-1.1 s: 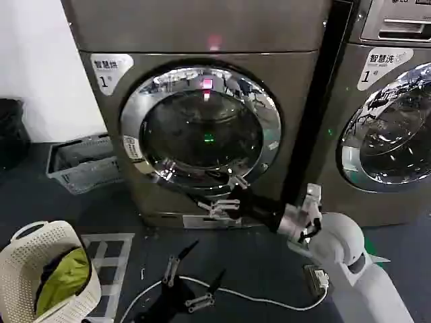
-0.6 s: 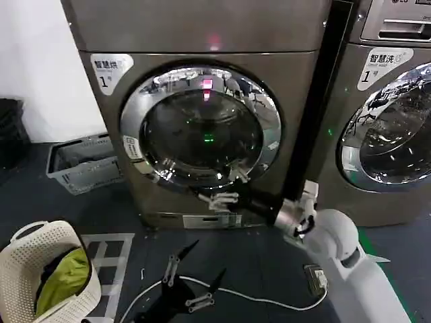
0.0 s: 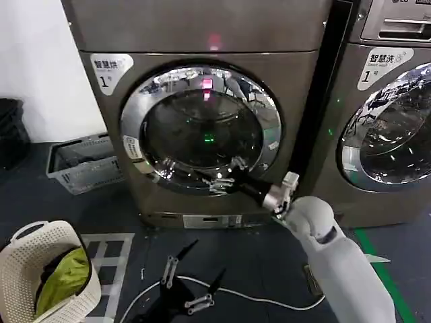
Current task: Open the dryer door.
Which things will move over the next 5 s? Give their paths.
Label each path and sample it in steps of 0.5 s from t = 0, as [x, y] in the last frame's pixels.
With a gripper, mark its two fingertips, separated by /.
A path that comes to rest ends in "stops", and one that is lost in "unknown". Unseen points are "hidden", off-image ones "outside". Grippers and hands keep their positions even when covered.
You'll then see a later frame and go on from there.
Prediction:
round chrome-rimmed dryer door: [201, 130] [201, 130] [201, 130] [201, 130] [201, 130] [201, 130] [200, 130] [199, 132] [198, 138] [197, 148] [202, 160]
left gripper: [199, 239]/[226, 269] [196, 239]/[224, 268] [195, 238]/[224, 267] [195, 238]/[223, 267] [193, 238]/[222, 266] [190, 240]/[220, 268] [188, 242]/[217, 271] [185, 243]/[215, 271] [186, 243]/[215, 272] [178, 247]/[206, 275] [136, 236]/[166, 263]
right gripper: [193, 176]/[217, 155] [182, 167]/[204, 147] [165, 163]/[188, 142] [152, 159]/[176, 140] [144, 157]/[167, 139] [135, 152]/[157, 137] [120, 154]/[139, 132] [111, 161]/[127, 139] [112, 175]/[126, 148] [116, 194]/[130, 161] [143, 223]/[147, 179]

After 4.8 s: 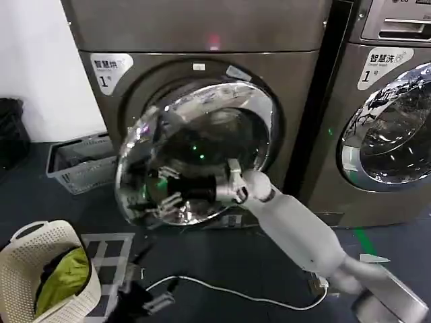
round chrome-rimmed dryer door: [197, 155] [209, 167] [221, 179] [239, 196] [257, 203] [267, 206] [330, 204] [350, 194] [356, 182] [359, 178] [359, 178]
left gripper: [154, 244]/[182, 273] [109, 226]/[140, 249] [64, 207]/[98, 225] [102, 179]/[131, 201] [171, 172]/[193, 198] [220, 174]/[242, 207] [269, 171]/[286, 214] [265, 182]/[275, 221] [247, 198]/[250, 227] [175, 214]/[171, 227] [95, 235]/[88, 238]
right gripper: [130, 213]/[137, 172] [162, 238]/[161, 189] [194, 263]/[186, 207] [250, 266]/[244, 211] outside outside outside outside outside outside outside

